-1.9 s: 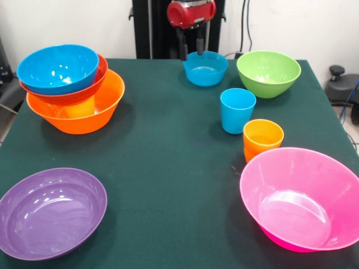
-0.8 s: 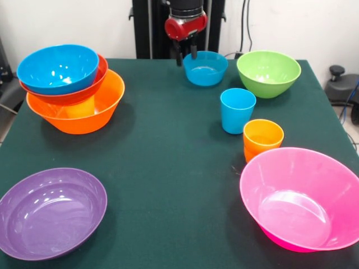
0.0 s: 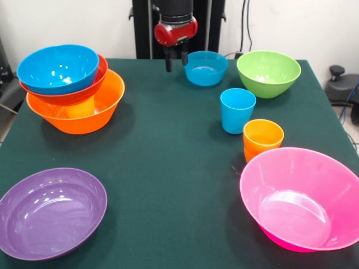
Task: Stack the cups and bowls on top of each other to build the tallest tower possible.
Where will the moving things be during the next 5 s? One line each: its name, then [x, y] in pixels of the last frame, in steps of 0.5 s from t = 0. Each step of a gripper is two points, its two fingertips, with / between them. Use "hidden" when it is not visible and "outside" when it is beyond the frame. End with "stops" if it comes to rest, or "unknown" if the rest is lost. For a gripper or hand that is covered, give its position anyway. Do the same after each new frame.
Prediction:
gripper: [186, 64]/[174, 69] [186, 64]/[175, 69] [188, 64]/[177, 69] [203, 66]/[193, 70] [202, 65]/[191, 70] [199, 66]/[188, 70] [198, 66]/[187, 70] [197, 71]/[186, 76] [196, 72]/[186, 76] [193, 74]/[190, 75] [193, 75]/[191, 76]

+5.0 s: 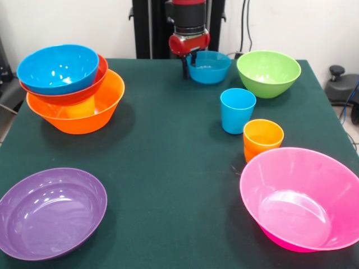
small translucent blue bowl: [209, 67] [204, 68] [183, 61] [166, 46] [166, 31] [154, 18] [128, 13] [115, 23] [101, 33] [83, 35] [69, 37]
gripper: [193, 75]/[191, 76] [188, 75]/[188, 75] [163, 67]/[163, 67] [147, 55]/[147, 55] [148, 39]/[148, 39] [129, 25]/[129, 25] [103, 21]/[103, 21] [95, 33]/[95, 33] [83, 46]/[83, 46] [64, 46]/[64, 46] [49, 48]/[49, 48]

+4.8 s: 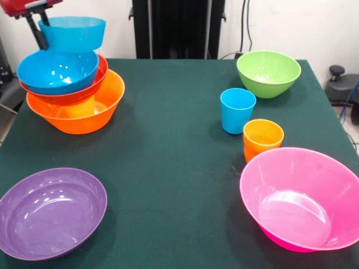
small translucent blue bowl: [72, 35] [65, 41] [60, 49] [55, 53] [53, 56] [53, 58] [54, 61] [58, 63] [60, 64] [61, 64] [55, 67]
gripper: [54, 46]/[54, 46] [46, 53]/[46, 53] [42, 61]/[42, 61] [34, 65]/[34, 65] [31, 66]/[31, 66] [33, 68]/[33, 68] [34, 72]/[34, 72] [40, 75]/[40, 75] [43, 75]/[43, 75] [44, 74]/[44, 74] [50, 73]/[41, 76]

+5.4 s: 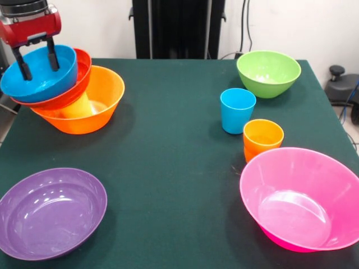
gripper: [56, 71]/[36, 78] [55, 70]/[35, 77] [54, 65]/[34, 71] [59, 54]/[39, 60] [110, 62]/[93, 68] [203, 80]/[187, 86] [219, 78]/[201, 82] [192, 76]/[173, 79] [191, 78]/[172, 79] [212, 77]/[195, 79] [226, 81]/[209, 83]

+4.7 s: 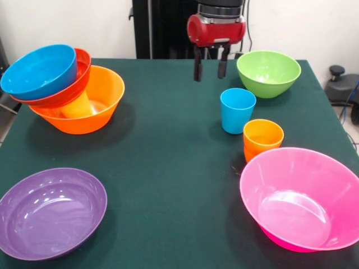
gripper: [220, 77]/[203, 80] [225, 87]/[207, 88] [212, 97]/[194, 98] [214, 95]/[195, 95] [230, 87]/[210, 88] [242, 86]/[223, 86] [236, 84]/[218, 85] [223, 64]/[206, 65] [231, 57]/[214, 58] [246, 54]/[230, 56] [256, 55]/[241, 58]

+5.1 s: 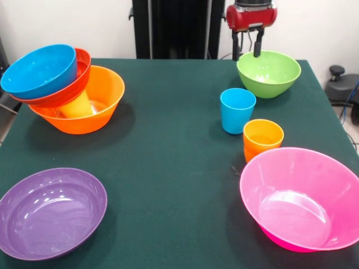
gripper: [257, 56]/[241, 59] [250, 60]/[235, 62] [242, 62]/[227, 64] [238, 64]/[224, 66] [238, 65]/[223, 67] [238, 65]/[224, 67] [244, 66]/[229, 69] [254, 68]/[239, 71] [255, 69]/[240, 72] [253, 73]/[239, 76] [249, 75]/[235, 78]

